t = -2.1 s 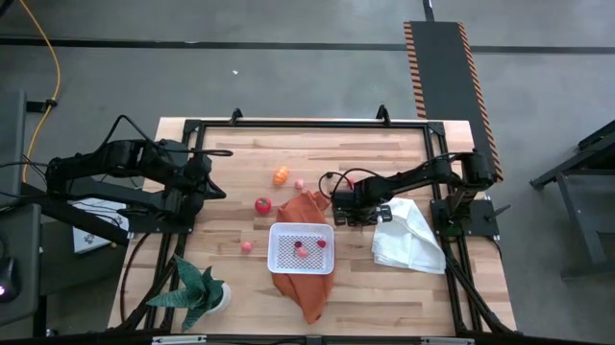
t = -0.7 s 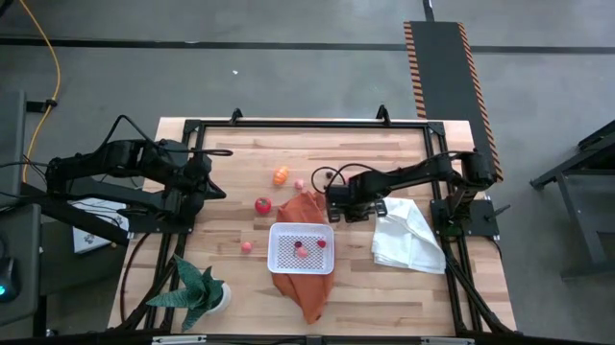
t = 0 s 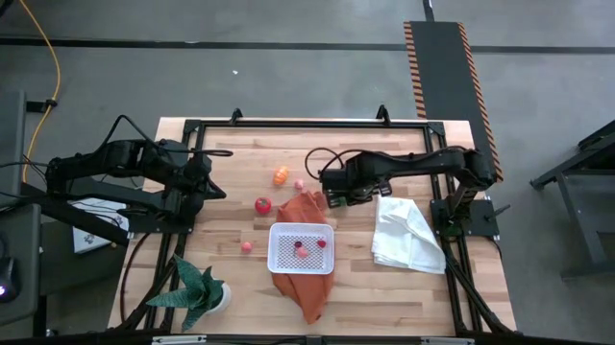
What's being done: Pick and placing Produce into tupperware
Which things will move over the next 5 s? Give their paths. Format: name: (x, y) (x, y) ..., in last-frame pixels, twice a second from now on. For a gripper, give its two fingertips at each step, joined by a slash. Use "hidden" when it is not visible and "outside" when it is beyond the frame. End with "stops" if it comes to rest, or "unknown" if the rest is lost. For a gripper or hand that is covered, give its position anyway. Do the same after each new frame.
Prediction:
dark purple grape: hidden hidden hidden hidden hidden (313, 168) (296, 185) (284, 207) hidden hidden hidden
robot's left gripper: (225, 197)/(225, 197) (225, 197)/(225, 197) (225, 197)/(225, 197) (225, 197)/(225, 197) (228, 195)/(228, 195) (238, 186)/(238, 186) (215, 180)/(215, 180) (191, 177)/(191, 177) (192, 190)/(192, 190) (193, 196)/(193, 196) (193, 197)/(193, 197)
robot's right gripper: (355, 200)/(355, 200) (351, 185)/(352, 185) (345, 177)/(346, 177) (339, 169)/(339, 168) (330, 164)/(331, 164) (315, 174)/(315, 173) (297, 193)/(298, 193) (287, 220)/(287, 220) (286, 241)/(287, 241) (288, 249)/(289, 249) (298, 246)/(298, 246)

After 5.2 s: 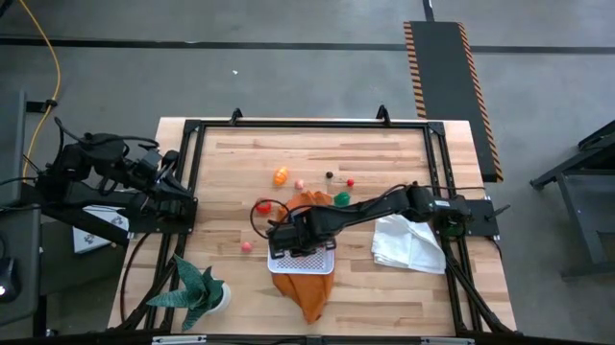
robot's left gripper: (193, 198)/(193, 198) (192, 200)/(192, 200) (192, 200)/(192, 200) (192, 201)/(192, 201) (192, 201)/(192, 201) (192, 201)/(192, 201) (193, 200)/(193, 200) (195, 194)/(195, 194) (197, 188)/(197, 188) (199, 179)/(199, 179) (200, 174)/(200, 174)
robot's right gripper: (297, 251)/(298, 251) (294, 249)/(294, 249) (294, 249)/(294, 249) (294, 250)/(295, 250) (291, 251)/(295, 250) (282, 239)/(287, 239) (301, 222)/(306, 221) (318, 203)/(323, 202) (331, 148)/(336, 146) (350, 126)/(354, 125) (369, 149)/(373, 147)

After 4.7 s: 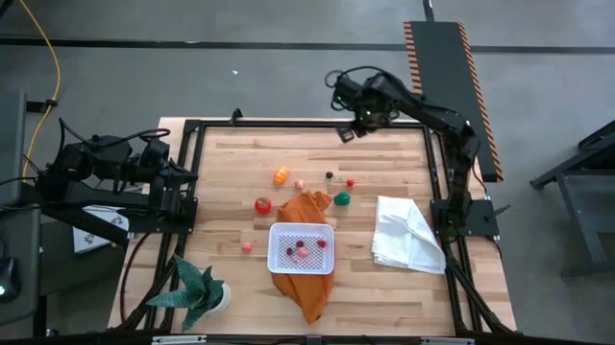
robot's left gripper: (199, 178)/(199, 178) (200, 172)/(200, 172) (200, 166)/(200, 166) (199, 164)/(199, 165) (198, 166)/(198, 166) stops
robot's right gripper: (362, 135)/(366, 133) (369, 155)/(374, 154) (369, 162)/(373, 162) (358, 166)/(363, 163) (353, 178)/(358, 172) (351, 181)/(355, 174) stops

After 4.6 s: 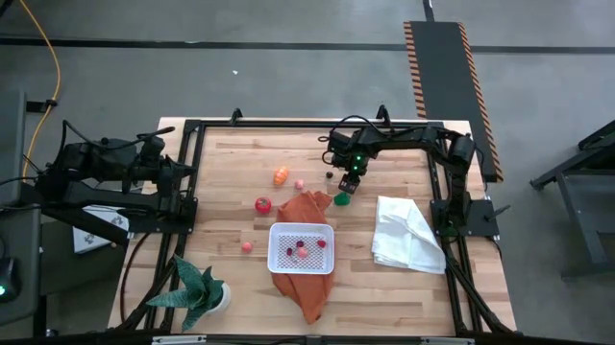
robot's right gripper: (350, 185)/(353, 178) (350, 182)/(353, 177) (350, 181)/(352, 176) (341, 168)/(343, 163) (340, 171)/(343, 165) (326, 185)/(328, 179) (324, 213)/(326, 206) (329, 238)/(330, 230) (328, 257)/(328, 249) (307, 255)/(309, 248) (295, 252)/(300, 246)

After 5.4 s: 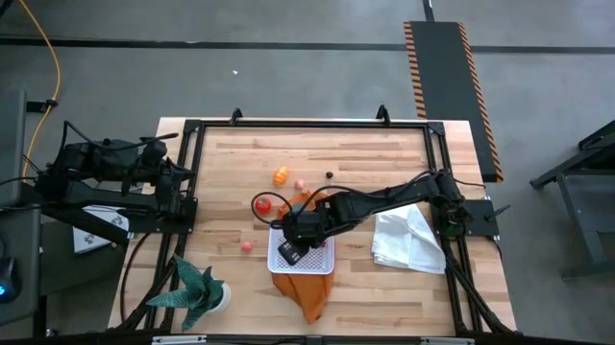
robot's left gripper: (196, 175)/(196, 175) (196, 175)/(196, 175) (195, 175)/(195, 175) (194, 175)/(194, 175) (193, 176)/(193, 176) (193, 176)/(193, 176) (195, 178)/(195, 178) (199, 173)/(199, 173) (204, 159)/(204, 159) (221, 160)/(221, 160) (240, 163)/(240, 163)
robot's right gripper: (293, 248)/(299, 244) (293, 248)/(298, 245) (297, 248)/(303, 246) (296, 243)/(305, 241) (289, 242)/(298, 239) (269, 226)/(278, 223) (274, 214)/(282, 208) (291, 186)/(294, 182) (350, 162)/(350, 162) (376, 158)/(376, 158) (366, 183)/(366, 183)

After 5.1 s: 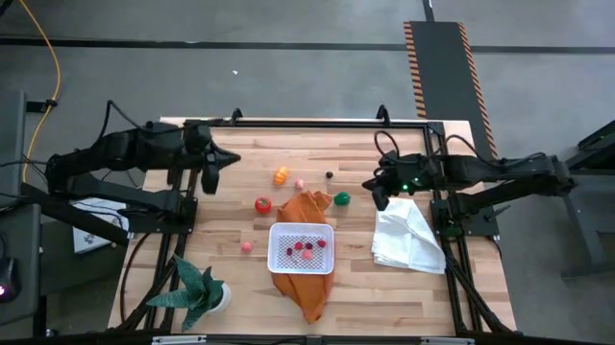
robot's left gripper: (241, 156)/(241, 156) (238, 131)/(238, 131) (244, 129)/(254, 136) (256, 138)/(269, 144) (265, 152)/(279, 158) (274, 160)/(288, 166) (272, 165)/(287, 171) stops
robot's right gripper: (362, 185)/(362, 185) (356, 175)/(356, 175) (357, 166)/(357, 166) (360, 162)/(360, 162) (360, 164)/(361, 162) (364, 170)/(366, 168) stops

